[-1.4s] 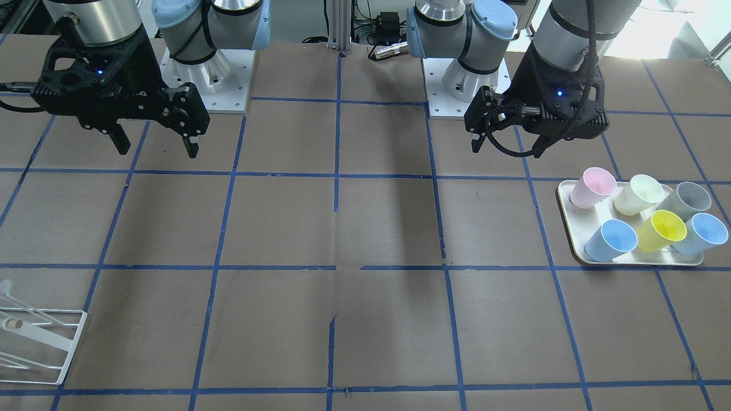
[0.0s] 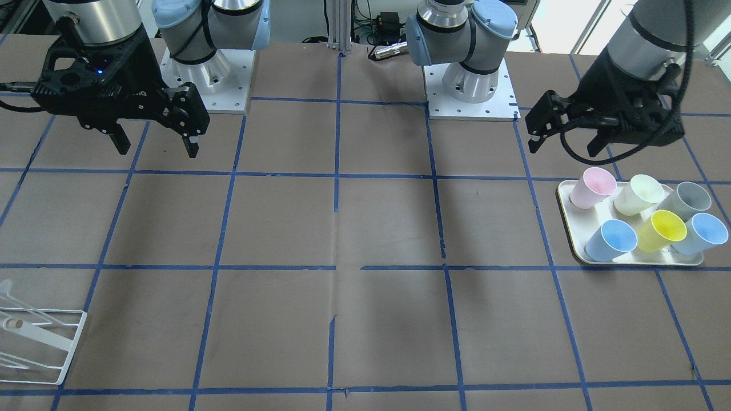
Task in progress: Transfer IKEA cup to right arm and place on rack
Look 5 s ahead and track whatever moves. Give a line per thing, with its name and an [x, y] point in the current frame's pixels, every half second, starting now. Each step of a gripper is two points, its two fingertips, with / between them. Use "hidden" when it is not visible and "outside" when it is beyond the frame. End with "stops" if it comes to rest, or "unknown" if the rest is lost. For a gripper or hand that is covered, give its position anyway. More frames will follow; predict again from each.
robot's left gripper: [586, 153]/[532, 149] [664, 152]/[615, 149] outside/[690, 158] outside/[720, 178] outside/[716, 195] outside/[709, 199] outside/[707, 200] outside/[698, 201] outside/[697, 197] [727, 202]/[692, 194] [718, 204]/[683, 197]

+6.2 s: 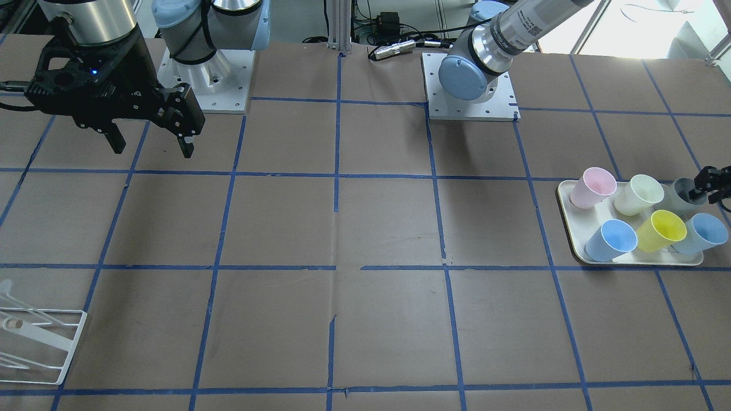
grey plastic cup: [681, 199] [682, 198] [683, 198] [688, 193] [699, 183] [704, 170] [651, 160] [550, 152] [448, 144] [370, 116] [304, 78]
robot's left gripper: [710, 200]/[690, 196] [709, 201]/[696, 198] [703, 201]/[694, 199] [703, 199]/[702, 199] [718, 185]/[717, 184] outside [698, 174]/[697, 173] [584, 181]/[584, 180] [462, 169]/[461, 168] [379, 127]/[379, 126] [314, 93]/[314, 92]
robot's right gripper: [187, 155]/[124, 152] [187, 155]/[124, 152] [187, 155]/[124, 152] [187, 155]/[125, 152] [188, 155]/[125, 152] [187, 155]/[124, 152] [186, 154]/[123, 150] [190, 137]/[129, 133] [184, 108]/[128, 104] [169, 97]/[124, 94] [150, 78]/[128, 77]

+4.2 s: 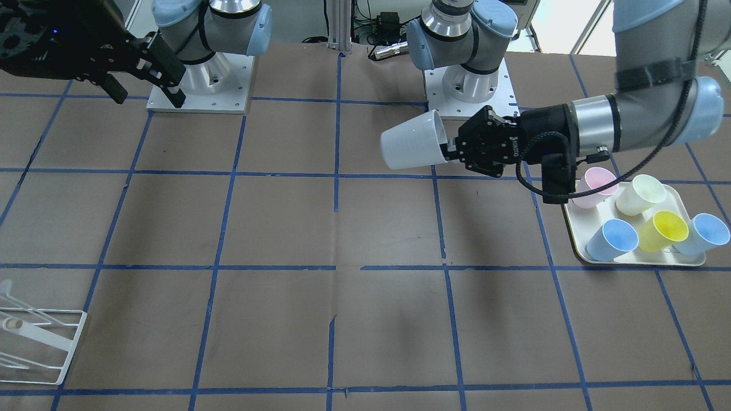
grey plastic cup: [415, 142] [348, 103] [282, 65] [265, 55] [249, 45] [234, 36] stops
robot's left gripper: [429, 155]/[429, 154] [357, 113]/[357, 112] [297, 88]/[296, 87] [266, 75]/[266, 74] [250, 61]/[250, 59] [247, 59]/[247, 57] [246, 57]/[246, 56] [244, 55]/[244, 53] [244, 54]/[244, 53] [243, 55]/[243, 53] [244, 69]/[247, 38]
robot's right gripper: [180, 105]/[127, 101] [163, 92]/[125, 90] [150, 70]/[135, 69] [167, 39]/[166, 37] [172, 47]/[175, 23] [172, 61]/[179, 25] [191, 58]/[196, 22] [219, 49]/[217, 14] [224, 50]/[221, 18] [227, 50]/[225, 26] [226, 50]/[224, 26]

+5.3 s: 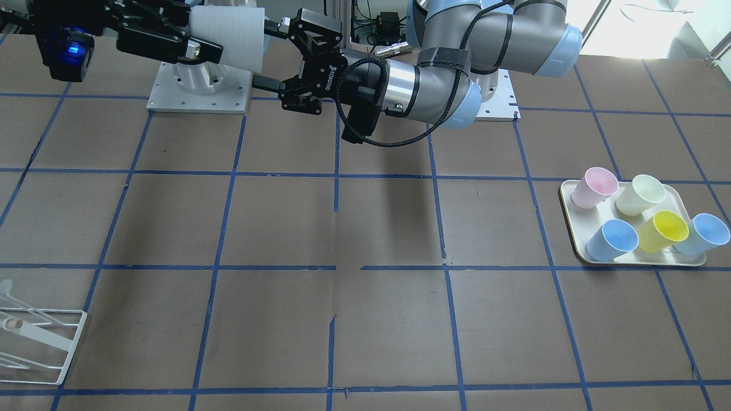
grey plastic cup: [227, 38] [206, 61] [156, 107] [117, 133] [78, 158] [46, 207] [10, 250] [6, 270] [6, 283] [10, 290] [13, 292]
robot's left gripper: [250, 78]/[255, 26] [267, 83]/[270, 31] [305, 118]/[300, 72] [365, 162]/[345, 126] [452, 195]/[416, 174] [512, 187]/[461, 174] [518, 155]/[460, 149] [517, 141]/[460, 136] [525, 142]/[468, 136] [537, 145]/[480, 141] [534, 147]/[477, 145]
robot's right gripper: [221, 54]/[220, 30] [193, 83]/[192, 63] [149, 115]/[139, 99] [116, 131]/[92, 118] [82, 165]/[44, 159] [44, 217]/[2, 214] [10, 252]/outside outside [6, 282]/outside [15, 292]/outside [19, 291]/outside

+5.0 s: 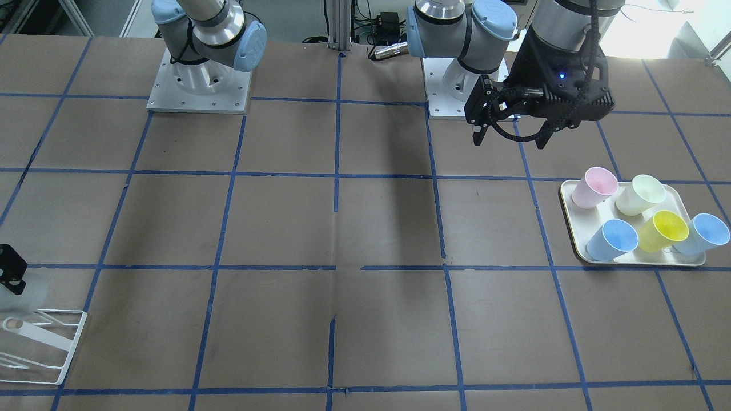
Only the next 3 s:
robot's right gripper: [20, 290]/outside [26, 259]/outside [41, 193]/outside [92, 152]/[31, 152] [193, 128]/[133, 126] [212, 113]/[150, 110] [213, 113]/[151, 110]

